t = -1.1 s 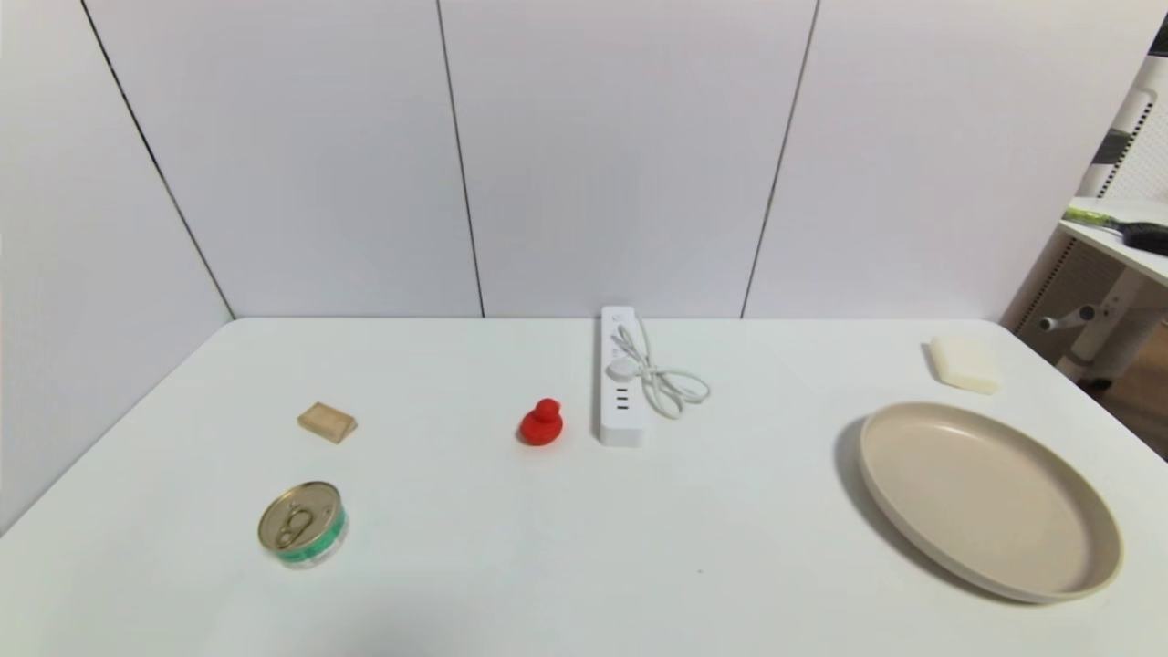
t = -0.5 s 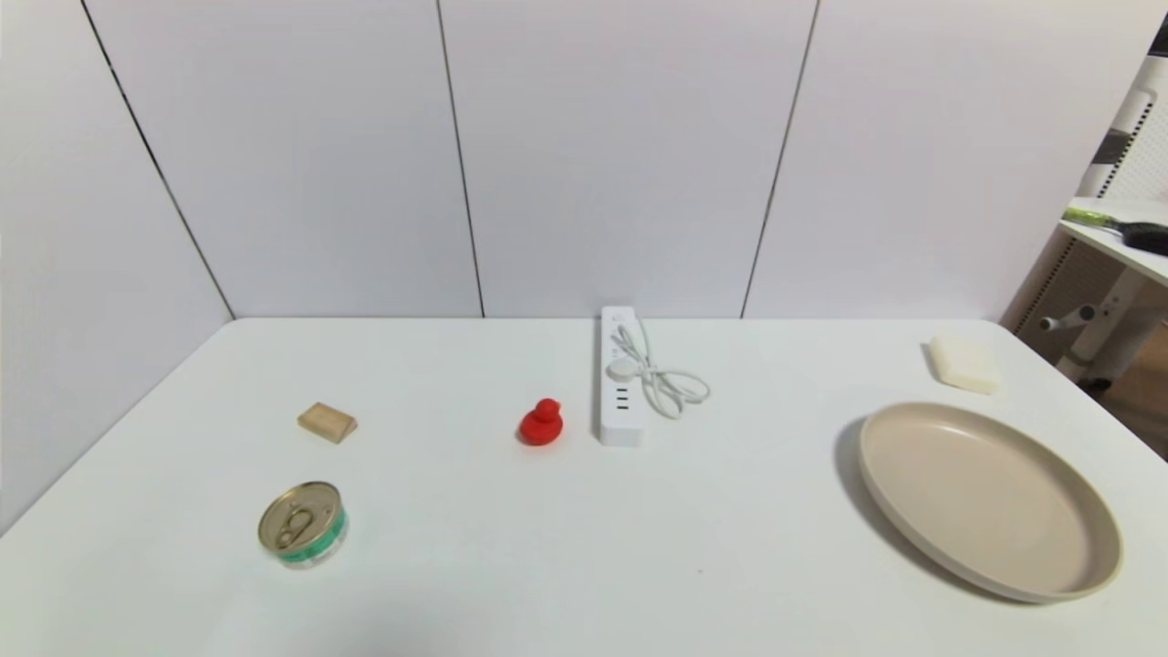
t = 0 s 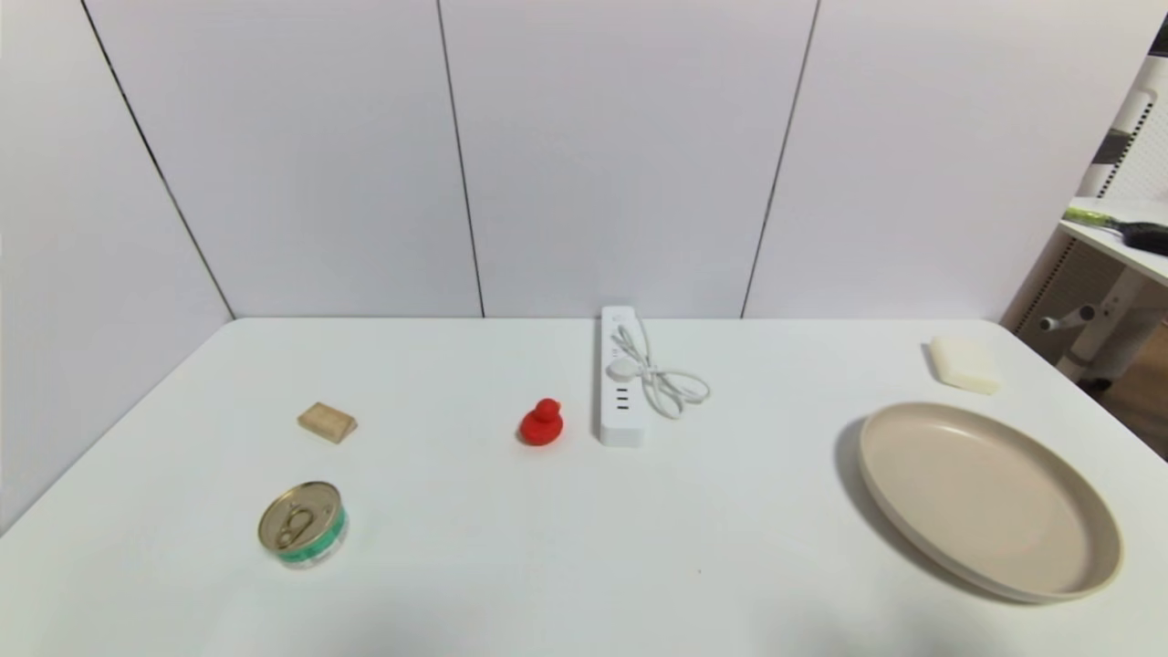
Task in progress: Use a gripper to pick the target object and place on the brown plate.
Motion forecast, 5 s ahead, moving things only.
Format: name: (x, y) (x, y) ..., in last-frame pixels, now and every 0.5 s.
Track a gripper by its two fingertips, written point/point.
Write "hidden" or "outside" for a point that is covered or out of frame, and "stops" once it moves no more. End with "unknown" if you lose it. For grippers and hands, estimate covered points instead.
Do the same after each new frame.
black robot gripper: outside outside (661, 91)/(664, 84) (604, 240)/(609, 234) (589, 306)/(607, 298) (590, 338)/(620, 329) (595, 355)/(632, 344) (595, 362)/(633, 352) (594, 366)/(633, 358) (603, 363)/(630, 358) (612, 342)/(632, 338)

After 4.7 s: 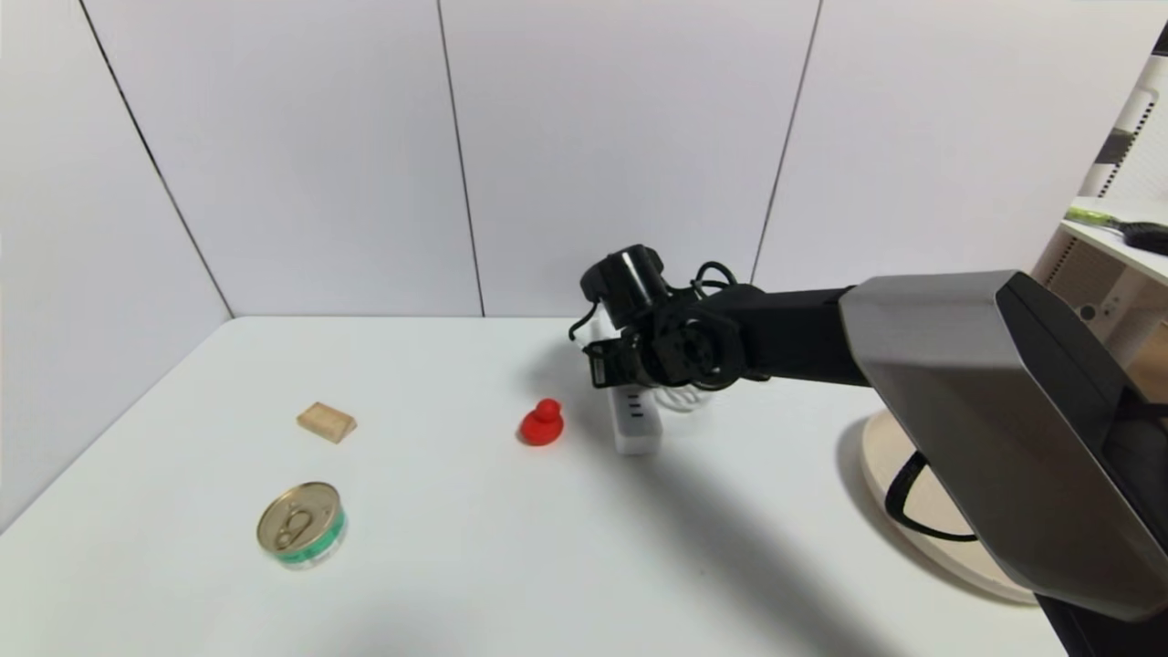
white power strip with cord: (635, 383) (626, 371) (683, 296) (830, 277) (938, 360) (1037, 440) (1019, 466) (1004, 487) stops
black robot gripper: (608, 363)/(630, 358) (620, 321)/(638, 317) (690, 235)/(703, 232) (838, 199)/(849, 192) (949, 286)/(959, 280) (1051, 368)/(1060, 362) (1021, 385)/(1029, 377) (996, 398)/(1004, 389) outside outside outside

